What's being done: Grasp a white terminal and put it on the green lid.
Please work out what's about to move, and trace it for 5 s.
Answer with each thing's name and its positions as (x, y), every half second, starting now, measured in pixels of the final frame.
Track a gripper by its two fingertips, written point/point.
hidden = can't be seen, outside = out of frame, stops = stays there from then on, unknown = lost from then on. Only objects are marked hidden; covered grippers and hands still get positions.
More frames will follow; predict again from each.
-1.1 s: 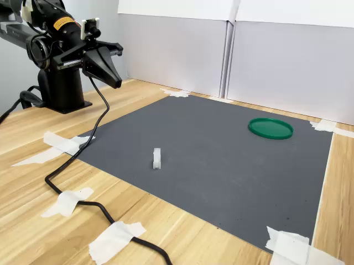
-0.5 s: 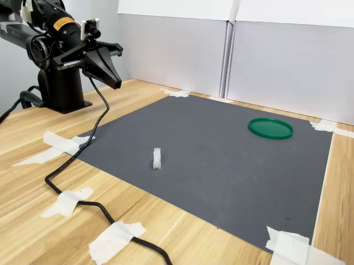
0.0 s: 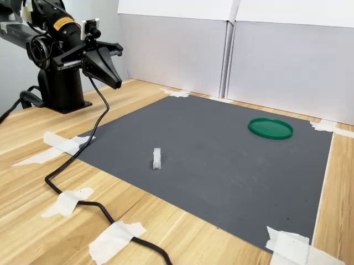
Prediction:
black robot gripper: (116, 88)/(119, 86) (116, 88)/(119, 86) (118, 74)/(121, 73) (120, 51)/(124, 50) (123, 31)/(127, 29) (141, 51)/(152, 46) (137, 97)/(154, 84) (141, 145)/(157, 124) (150, 165)/(163, 144) (159, 165)/(167, 149) (206, 131)/(205, 121)

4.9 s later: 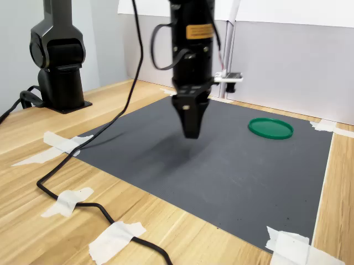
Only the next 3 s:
black robot gripper: (191, 138)/(193, 127) (262, 105)/(254, 98) (273, 124)/(265, 115) (270, 129)/(263, 120) (279, 119)/(268, 104) (230, 70)/(225, 64) (163, 56)/(165, 52)

